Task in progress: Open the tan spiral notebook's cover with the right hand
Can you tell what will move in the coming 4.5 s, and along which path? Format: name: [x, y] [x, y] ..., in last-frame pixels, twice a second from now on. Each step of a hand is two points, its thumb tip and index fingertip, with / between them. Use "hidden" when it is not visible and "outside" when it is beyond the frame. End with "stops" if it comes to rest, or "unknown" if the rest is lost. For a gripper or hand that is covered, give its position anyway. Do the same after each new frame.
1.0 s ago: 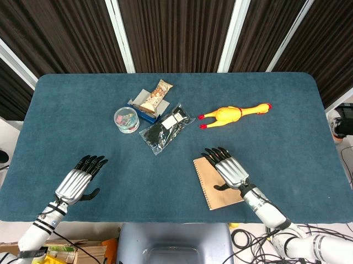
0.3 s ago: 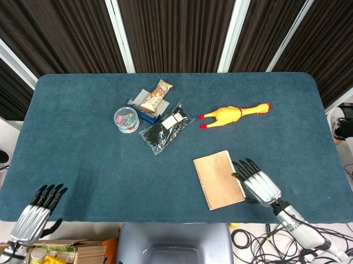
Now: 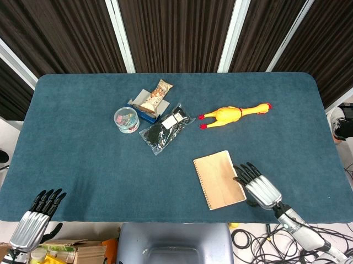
tan spiral notebook: [219, 180] [219, 180] [218, 179] [218, 179] [215, 175] [208, 170] [197, 165] [189, 170] stops
left robot hand: [62, 223]/[66, 193] [61, 222]/[65, 192] [59, 222]/[63, 191] [58, 221]/[62, 191] [57, 221]/[60, 191] [55, 220]/[58, 190] [53, 220]/[54, 190] [47, 220]/[48, 189] [43, 217]/[41, 187] [48, 217]/[48, 187]
right robot hand: [246, 201]/[233, 178] [240, 202]/[227, 179] [239, 201]/[227, 178] [238, 199]/[226, 176] [233, 194]/[221, 173] [223, 186]/[213, 167] [200, 180]/[188, 162] [171, 185]/[151, 166] [194, 190]/[178, 166] [283, 200]/[282, 167]

